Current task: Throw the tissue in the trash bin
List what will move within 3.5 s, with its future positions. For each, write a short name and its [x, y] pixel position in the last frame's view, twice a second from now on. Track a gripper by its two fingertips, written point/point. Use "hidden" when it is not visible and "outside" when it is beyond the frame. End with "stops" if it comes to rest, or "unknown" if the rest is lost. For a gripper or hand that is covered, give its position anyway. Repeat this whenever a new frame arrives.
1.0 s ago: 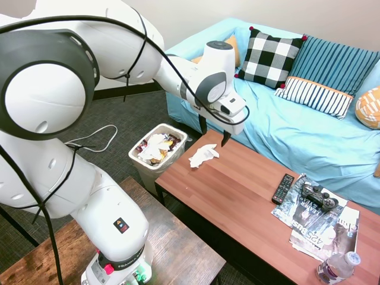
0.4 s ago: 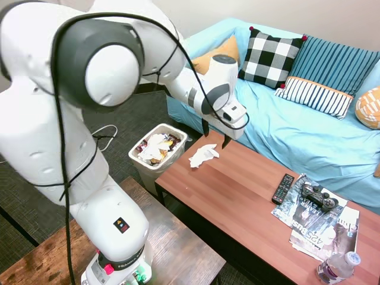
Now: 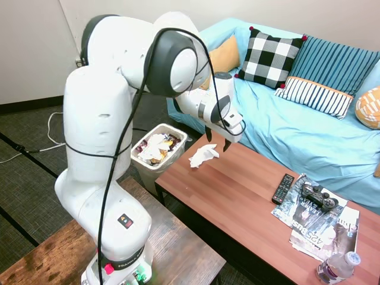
crumpled white tissue: [204, 155] [204, 155] [201, 154] [200, 153] [201, 154] [200, 150] [188, 143] [159, 136]
robot gripper: [210, 142]/[224, 152] [205, 146]/[217, 154] [202, 151]/[214, 159] [200, 149]/[210, 157] [203, 150]/[207, 154] [203, 144]/[205, 147] [189, 135]/[191, 137] [160, 127]/[161, 129]

